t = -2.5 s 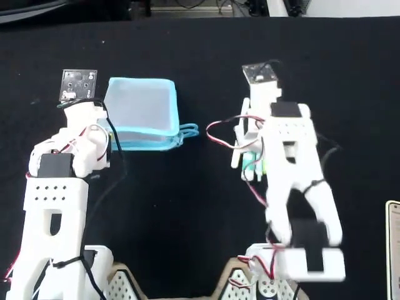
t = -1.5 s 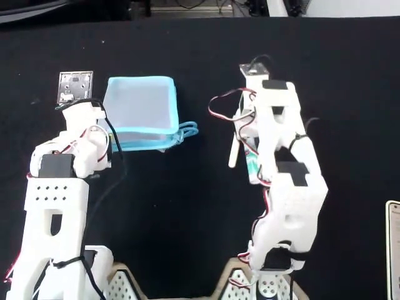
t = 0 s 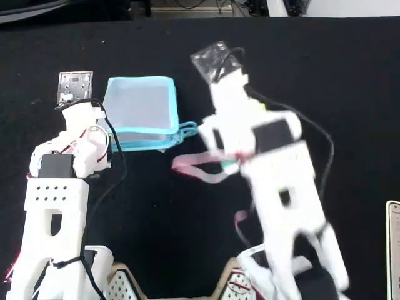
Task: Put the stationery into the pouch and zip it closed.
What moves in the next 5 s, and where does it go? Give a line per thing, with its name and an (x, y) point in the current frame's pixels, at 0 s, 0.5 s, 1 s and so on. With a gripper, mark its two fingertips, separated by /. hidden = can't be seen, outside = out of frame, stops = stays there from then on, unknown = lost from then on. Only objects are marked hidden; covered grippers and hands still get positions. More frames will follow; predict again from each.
blue-trimmed mesh pouch: (140, 113) (140, 119) (141, 125) (142, 129) stops
green and white glue stick: (228, 159) (197, 150) (166, 141) (147, 135) (144, 133) (142, 131) (136, 131) (130, 132) (124, 133) stops
right gripper: (217, 149)/(234, 144) (184, 146)/(200, 135) (151, 143)/(167, 126) (131, 139)/(146, 121) (131, 136)/(145, 120) (130, 133)/(143, 118) (160, 133)/(176, 121) (198, 134)/(218, 125) (231, 134)/(254, 127) (241, 126)/(263, 123) (239, 116)/(259, 115)

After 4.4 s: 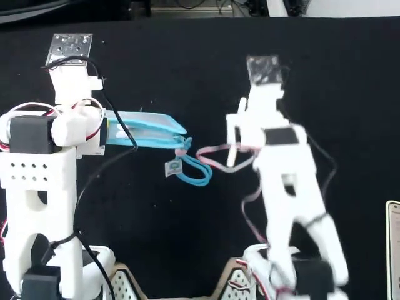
white pen: (237, 132) (237, 132) (237, 132) (238, 128) (239, 123) (242, 121) (243, 126) (219, 144) (173, 142) (153, 129) (158, 131)
right gripper: (241, 128)/(264, 125) (239, 118)/(260, 116) (238, 109)/(256, 109) (238, 105)/(254, 105) (239, 101)/(251, 101) (242, 97)/(251, 97) (240, 99)/(251, 99) (218, 131)/(234, 124) (177, 146)/(189, 130) (157, 130)/(171, 119) (162, 132)/(175, 116)

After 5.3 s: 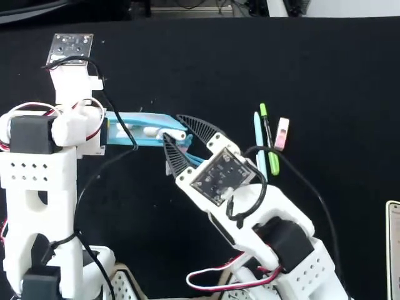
white pen: (161, 133) (161, 133) (156, 136) (147, 140) (139, 132) stops
right gripper: (164, 133)/(177, 115) (173, 137)/(186, 120) (161, 146)/(172, 130) (147, 154)/(155, 138) (139, 141)/(146, 130) (166, 135)/(176, 117) (209, 132)/(225, 120) (254, 128)/(276, 126) (273, 126)/(295, 129) (273, 126)/(293, 129) (272, 127)/(288, 130)

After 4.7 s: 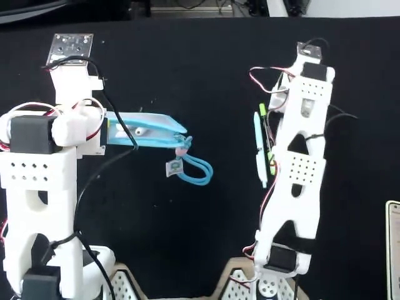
pink and white eraser: hidden (278, 134) (277, 134) (277, 134) (276, 134) (282, 134) hidden hidden (312, 137) (313, 138) (290, 147)
right gripper: (273, 126)/(292, 130) (272, 124)/(287, 128) (276, 116)/(292, 120) (267, 124)/(288, 126) (267, 128)/(283, 129) (276, 130)/(289, 132) (293, 131)/(306, 134) (303, 133)/(315, 136) (306, 131)/(318, 134) (309, 129)/(322, 133) (283, 138)/(298, 137)

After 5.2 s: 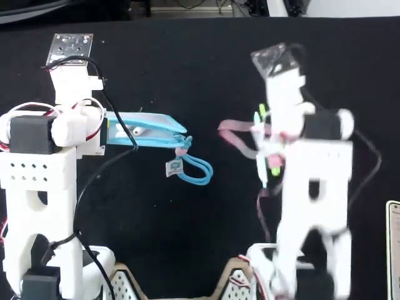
white pen: (139, 131) (138, 131) (137, 131) (128, 129) (123, 128) stops
pink and white eraser: (274, 152) (192, 138) (157, 135) (143, 126) (142, 122) (139, 129) stops
right gripper: (265, 143)/(281, 141) (183, 139)/(199, 128) (147, 140)/(162, 126) (135, 131)/(149, 117) (134, 126)/(146, 112) (156, 130)/(168, 117) (214, 133)/(231, 125) (253, 132)/(273, 129) (253, 129)/(271, 128) stops

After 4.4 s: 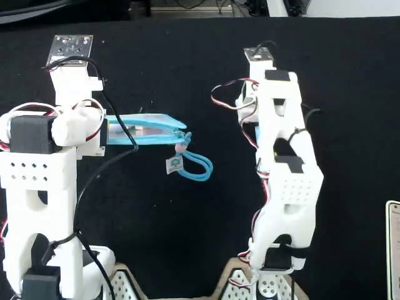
light blue pen: (260, 149) (261, 149) (261, 149) (261, 149) (259, 147) (252, 146) (220, 133) (193, 125) (165, 119) (164, 123) (163, 132)
right gripper: (252, 127)/(270, 126) (253, 127)/(269, 127) (254, 127)/(268, 128) (253, 128)/(265, 128) (249, 128)/(258, 126) (239, 124)/(249, 119) (204, 119)/(217, 112) (185, 121)/(200, 111) (154, 116)/(168, 105) (155, 120)/(167, 111) (149, 124)/(159, 115)

